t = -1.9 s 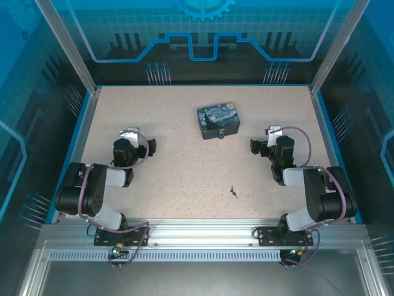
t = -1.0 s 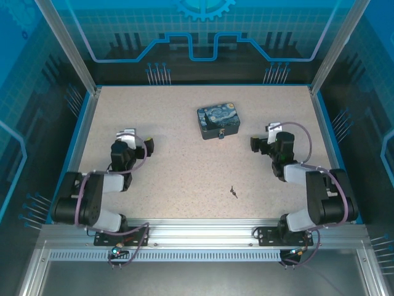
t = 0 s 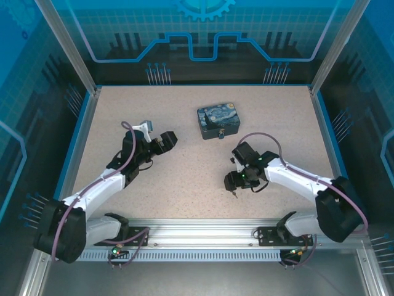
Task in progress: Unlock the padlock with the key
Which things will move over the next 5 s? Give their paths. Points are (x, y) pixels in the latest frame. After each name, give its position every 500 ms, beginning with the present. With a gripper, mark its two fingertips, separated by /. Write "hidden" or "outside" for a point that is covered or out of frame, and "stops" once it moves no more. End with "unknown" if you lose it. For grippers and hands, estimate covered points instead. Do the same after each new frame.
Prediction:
small keys on ring: (233, 192) (233, 192) hidden hidden hidden hidden (224, 165) (223, 163) (223, 153) (224, 130) (224, 126)
robot's left gripper: (160, 142)/(175, 135) (161, 139)/(175, 132) (161, 139)/(175, 133) (162, 138)/(176, 132) (176, 145)/(189, 140) (206, 152)/(212, 150) (221, 159)/(224, 157) (224, 157)/(224, 157) (223, 143)/(223, 143) (225, 121)/(225, 121) (226, 120)/(226, 120)
robot's right gripper: (229, 186)/(242, 184) (230, 193)/(237, 191) (233, 191)/(235, 191) (232, 188)/(233, 188) (234, 186)/(234, 186) (229, 172)/(230, 172) (225, 166)/(225, 166) (224, 163)/(224, 163) (229, 150)/(236, 149) (228, 136)/(230, 127) (222, 130)/(222, 123)

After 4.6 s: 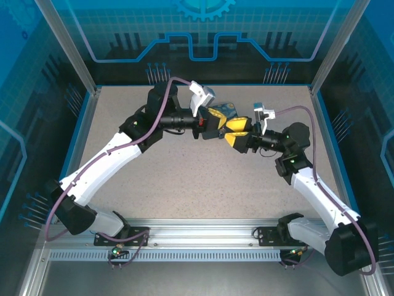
starry night tin box: (219, 121) (219, 121) (219, 121) (219, 121) (219, 121) (219, 121) (219, 121) (218, 122) (216, 125) (201, 139) (199, 141)
small blue padlock: (222, 135) (222, 135) (222, 135) (222, 135) (222, 135) (222, 135) (222, 135) (221, 136) (219, 139) (205, 155) (203, 155)
small keys on ring: (224, 126) (224, 126) (224, 126) (223, 126) (224, 128) (231, 135) (240, 143) (243, 144) stops
robot's left gripper: (226, 120)/(226, 120) (226, 120)/(226, 120) (226, 119)/(226, 119) (226, 119)/(226, 119) (223, 114)/(226, 121) (199, 100)/(210, 108) (189, 115)/(207, 118) (193, 120)/(211, 121) (191, 128)/(208, 128) (174, 143)/(193, 143) (180, 117)/(199, 119)
robot's right gripper: (226, 135)/(227, 124) (222, 130)/(222, 123) (222, 128)/(222, 125) (224, 128)/(224, 127) (225, 130)/(225, 130) (233, 138)/(233, 138) (242, 143)/(242, 143) (244, 146)/(244, 146) stops

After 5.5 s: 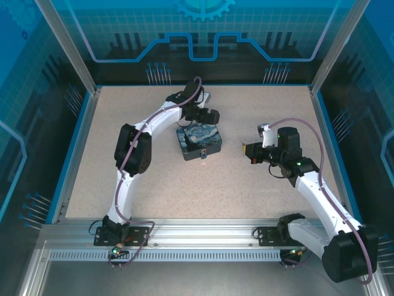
starry night tin box: (199, 141) (201, 143) (204, 148) (204, 148) (204, 148) (204, 148) (204, 148) (204, 148) (206, 147) (207, 146) (208, 145)
small blue padlock: (203, 155) (203, 158) (201, 163) (201, 163) (201, 163) (201, 163) (201, 163) hidden hidden hidden hidden
small keys on ring: (243, 146) (243, 146) (244, 147) (243, 147) (225, 151) (215, 151) stops
robot's left gripper: (199, 118)/(216, 121) (212, 124)/(226, 129) (224, 134)/(233, 140) (219, 115)/(229, 123) (184, 145)/(198, 150) (182, 164)/(195, 163) (191, 166)/(203, 165) (192, 163)/(204, 163) (194, 162)/(206, 163) (196, 161)/(207, 164) (200, 160)/(209, 163)
robot's right gripper: (244, 147)/(244, 147) (244, 147)/(244, 147) (245, 149)/(245, 149) (245, 149)/(245, 149) (227, 156)/(227, 156) (214, 153)/(214, 153) stops

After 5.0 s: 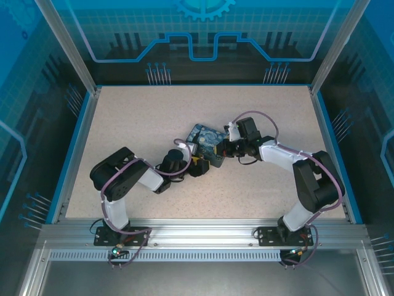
small keys on ring: (215, 149) (215, 149) (215, 149) (217, 146) (220, 151) (222, 169) (217, 165) (216, 160) (215, 159) (214, 157) (214, 156)
robot's left gripper: (200, 160)/(209, 163) (201, 160)/(209, 162) (203, 158)/(209, 160) (203, 158)/(208, 159) (203, 156)/(206, 155) (206, 156)/(209, 155) (208, 156)/(211, 154) (209, 156)/(212, 154) (210, 156)/(212, 154) stops
robot's right gripper: (216, 151)/(216, 151) (216, 151)/(216, 151) (216, 151)/(216, 151) (217, 151)/(217, 151) (227, 154)/(227, 154) (223, 171)/(223, 170) (220, 166)/(220, 166) (219, 163)/(220, 163) (218, 161)/(218, 161) (215, 160)/(216, 160) (215, 156)/(215, 156)

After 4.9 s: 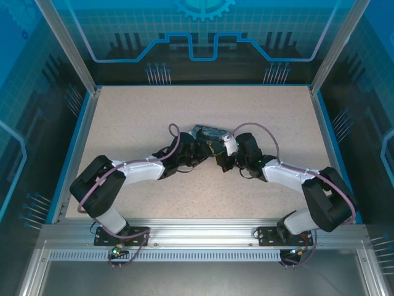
starry night tin box: (211, 142) (213, 141) (209, 139) (203, 138) stops
small blue padlock: (211, 148) (212, 149) (208, 147) (201, 144) (197, 143) (196, 143) (198, 143) stops
small keys on ring: (214, 155) (215, 156) (211, 154) (204, 151) (201, 150) (201, 151) (203, 151) stops
robot's left gripper: (209, 154)/(212, 152) (210, 154)/(212, 152) (207, 151)/(209, 149) (199, 148)/(201, 146) (195, 145)/(196, 143) (195, 148)/(197, 146) (197, 146)/(199, 144) stops
robot's right gripper: (215, 157)/(216, 157) (216, 158)/(217, 158) (224, 158)/(232, 153) (220, 165)/(231, 154) (210, 165)/(219, 152) (211, 151)/(218, 146) (206, 149)/(212, 147) (204, 150)/(209, 149) (204, 151)/(208, 150) (204, 149)/(207, 149) (205, 147)/(206, 147)

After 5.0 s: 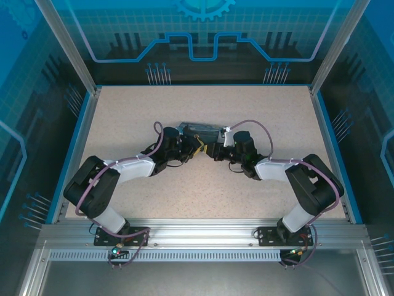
small blue padlock: (200, 143) (200, 143) (199, 143) (199, 142) (199, 143) (198, 150) (197, 157) stops
small keys on ring: (204, 149) (205, 149) (205, 148) (205, 147) (205, 149) (203, 155) (203, 162) (200, 163) stops
robot's left gripper: (200, 147)/(202, 145) (201, 147)/(202, 145) (200, 147)/(202, 145) (201, 146)/(202, 144) (200, 148)/(202, 146) (199, 153)/(201, 151) (197, 160)/(199, 158) (190, 158)/(196, 152) (163, 144)/(172, 134) (175, 134)/(185, 125) (178, 141)/(189, 134)
robot's right gripper: (205, 147)/(206, 147) (206, 147)/(207, 147) (207, 147)/(207, 147) (208, 146)/(208, 146) (207, 148)/(207, 148) (216, 150)/(219, 157) (236, 155)/(243, 160) (239, 155)/(249, 159) (222, 151)/(239, 157) (208, 136)/(223, 142) (204, 128)/(217, 133)

